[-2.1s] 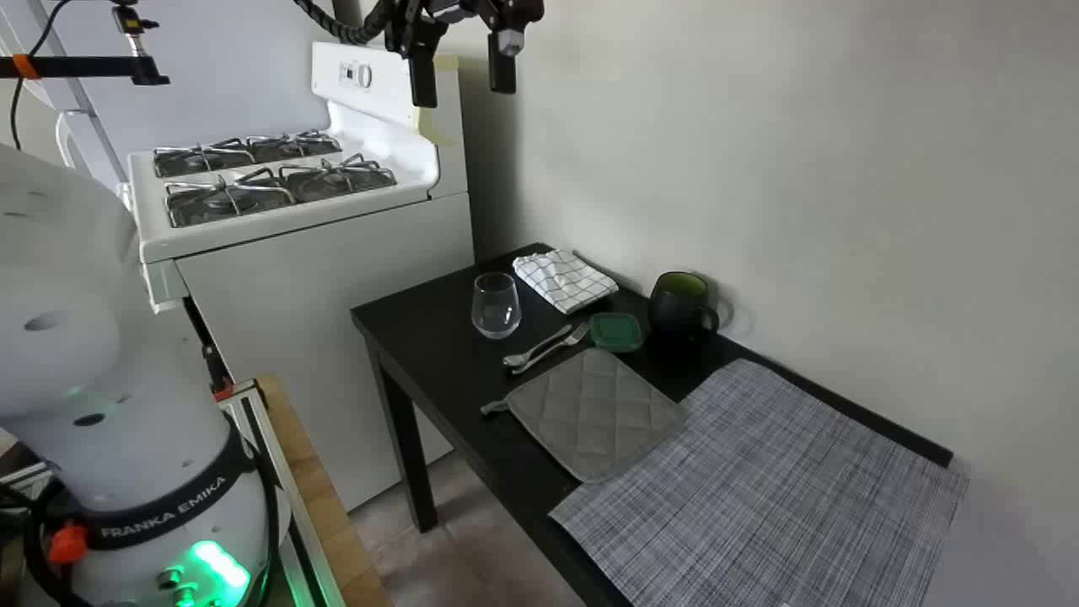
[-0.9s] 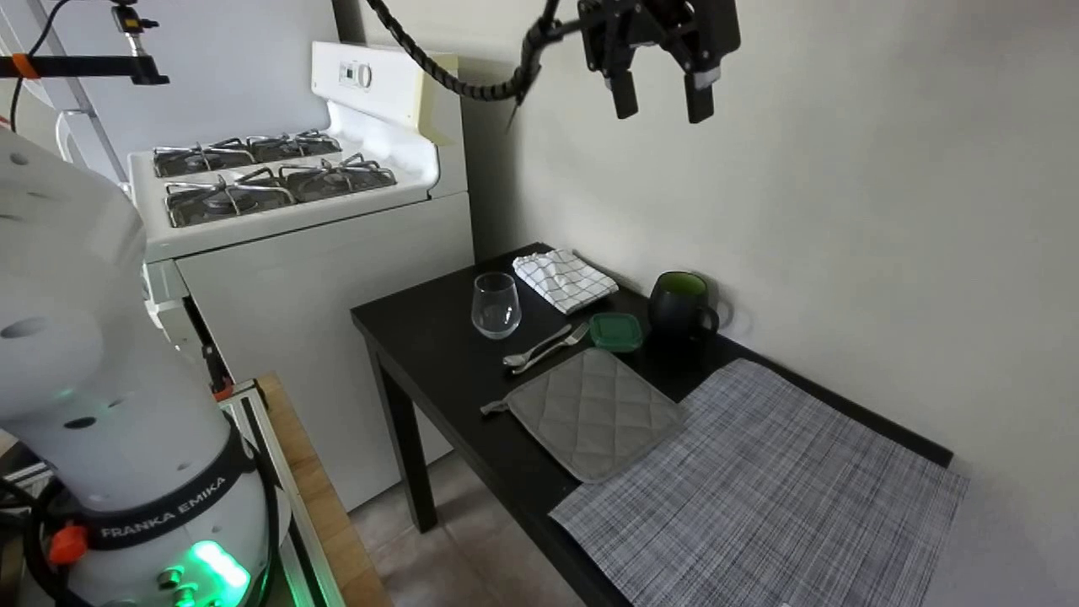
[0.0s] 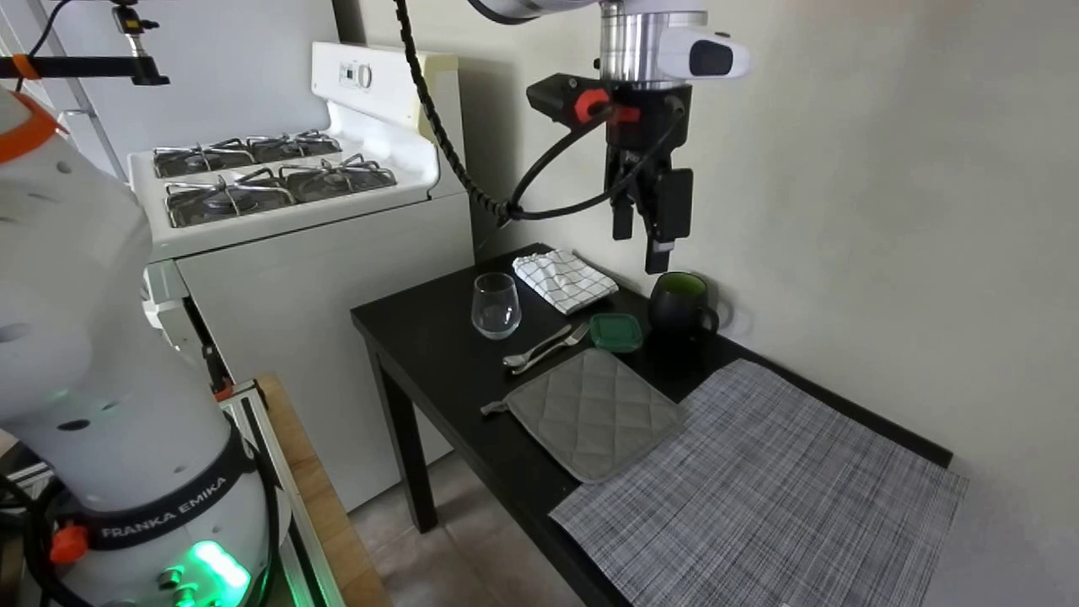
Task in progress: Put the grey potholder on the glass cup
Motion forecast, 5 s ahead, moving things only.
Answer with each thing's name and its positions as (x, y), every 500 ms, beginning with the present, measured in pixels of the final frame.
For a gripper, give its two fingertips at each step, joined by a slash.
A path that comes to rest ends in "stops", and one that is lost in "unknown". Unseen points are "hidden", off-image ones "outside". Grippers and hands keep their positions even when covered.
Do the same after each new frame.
gripper: (659, 270)/(625, 240) (654, 280)/(621, 250) (654, 288)/(623, 253) (633, 330)/(605, 292) (614, 370)/(589, 330) (602, 393)/(579, 354) (588, 401)/(562, 364) (590, 399)/(560, 367) (593, 395)/(562, 364) (590, 394)/(566, 369) (590, 385)/(576, 371)

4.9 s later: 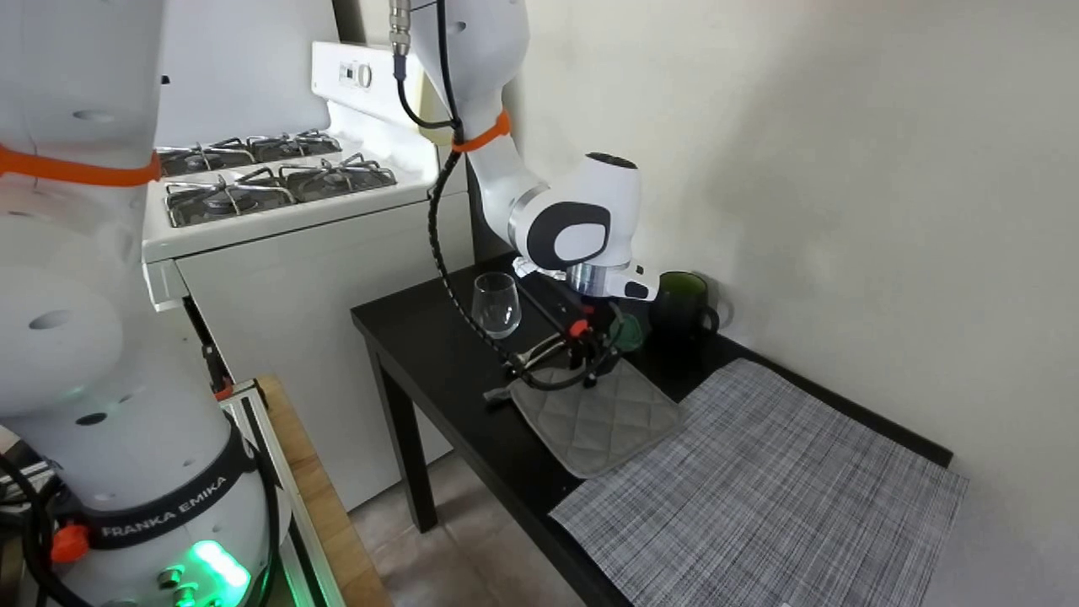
grey quilted potholder: (595, 411) (595, 411) (595, 407) (596, 400) (592, 380) (579, 360) (564, 340) (550, 315) (536, 298) (524, 287) (512, 276)
gripper: (589, 385)/(576, 372) (592, 387)/(570, 365) (586, 378)/(581, 373) (587, 374)/(584, 371) (581, 344)/(578, 342) (574, 317)/(570, 315) (557, 302)/(554, 300) (545, 272)/(542, 271) (530, 262)/(527, 261) (517, 252)/(513, 251) (505, 242)/(502, 241)

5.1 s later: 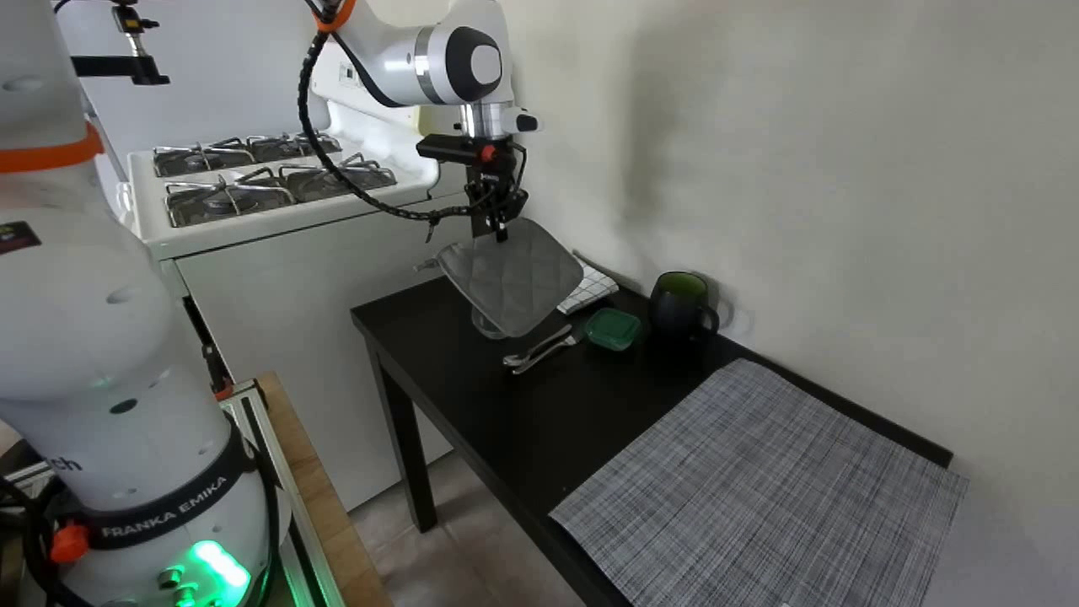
grey quilted potholder: (511, 275) (504, 268) (499, 270) (520, 289) (520, 293) (519, 293) (520, 294) (522, 296) (524, 300) (524, 296) (514, 283)
gripper: (504, 241)/(500, 240) (494, 237)/(491, 236) (490, 239)/(487, 238) (497, 239)/(480, 233) (505, 235)/(472, 224) (514, 243)/(481, 231) (511, 260)/(479, 247) (500, 267)/(485, 262) (495, 264)/(492, 263) (500, 255)/(498, 254) (495, 239)/(493, 238)

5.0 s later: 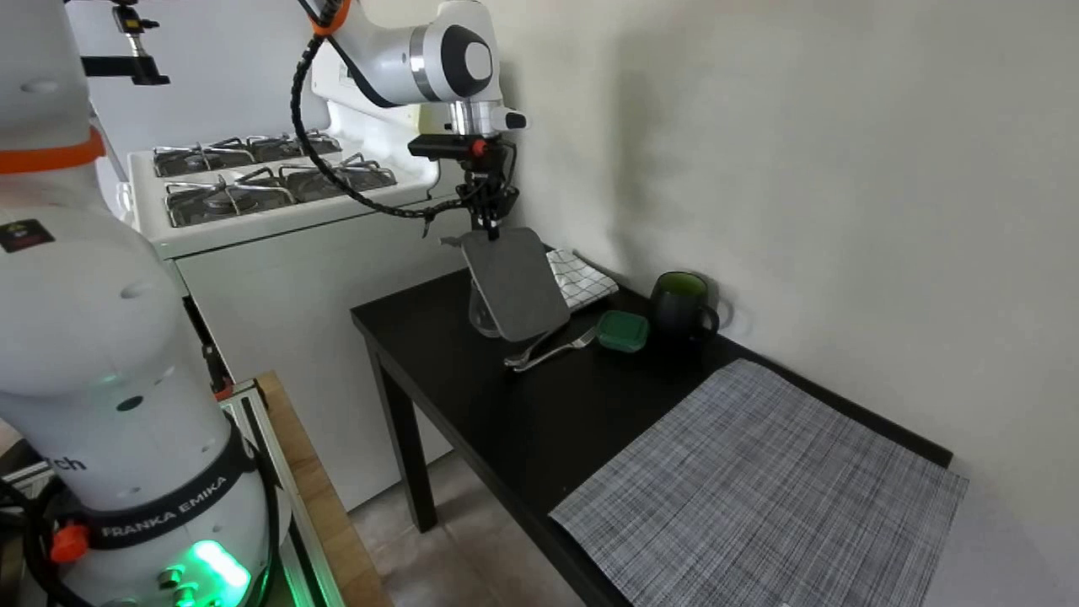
gripper: (495, 239)/(493, 238) (486, 225)/(484, 225) (486, 225)/(484, 225) (491, 226)/(489, 226) (479, 224)/(477, 225) (478, 236)/(476, 236) (480, 241)/(466, 241) (485, 228)/(458, 225) (515, 214)/(490, 198) (525, 241)/(502, 216) (531, 266)/(512, 237)

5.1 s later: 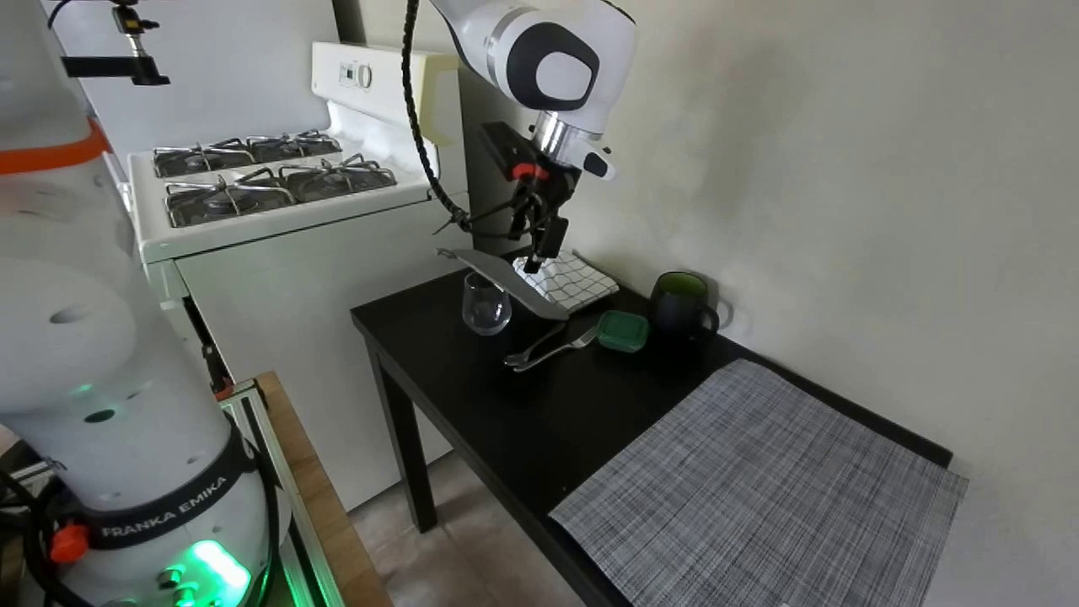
grey quilted potholder: (513, 283) (513, 283) (513, 283) (518, 281) (520, 276) (516, 269) (500, 252) (481, 234) (472, 238) (489, 249) (484, 263)
gripper: (531, 272)/(514, 242) (517, 292)/(509, 257) (526, 310)/(521, 273) (520, 312)/(519, 293) (528, 284)/(528, 281) (529, 252)/(528, 249) (513, 215)/(512, 212) (496, 192)/(495, 188) (486, 200)/(485, 197) (503, 225)/(502, 221) (498, 255)/(497, 252)

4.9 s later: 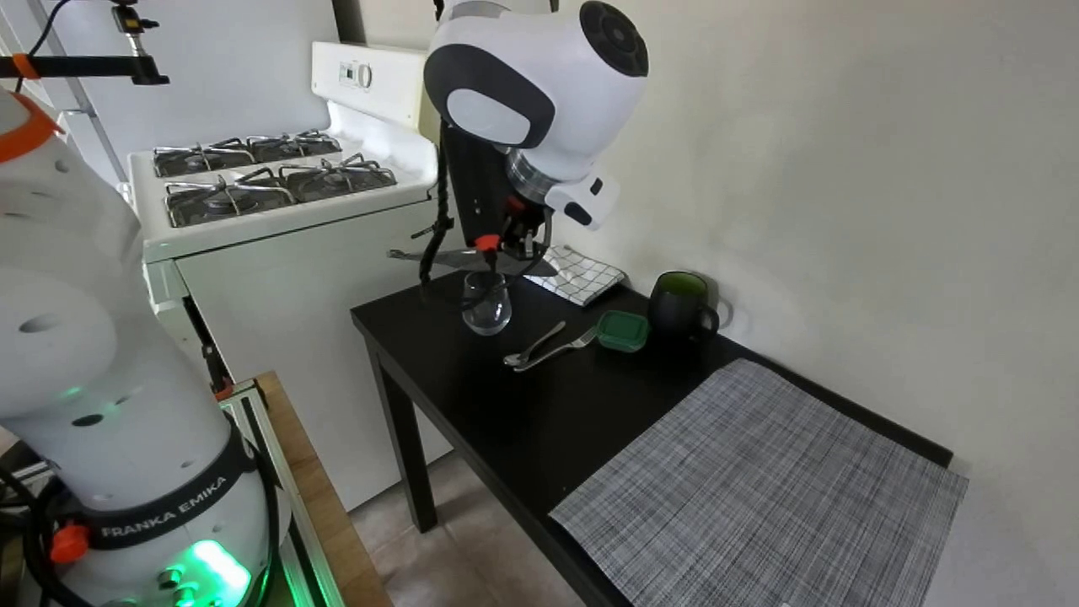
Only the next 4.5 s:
grey quilted potholder: (486, 261) (476, 272) (475, 275) (474, 277) (474, 278) stops
gripper: (500, 250)/(499, 247) (490, 282)/(489, 279) (490, 297)/(489, 294) (499, 299)/(498, 296) (498, 293)/(497, 290) (496, 305)/(493, 297) (501, 319)/(488, 286) (503, 315)/(486, 270) (498, 275)/(479, 237) (507, 241)/(475, 219)

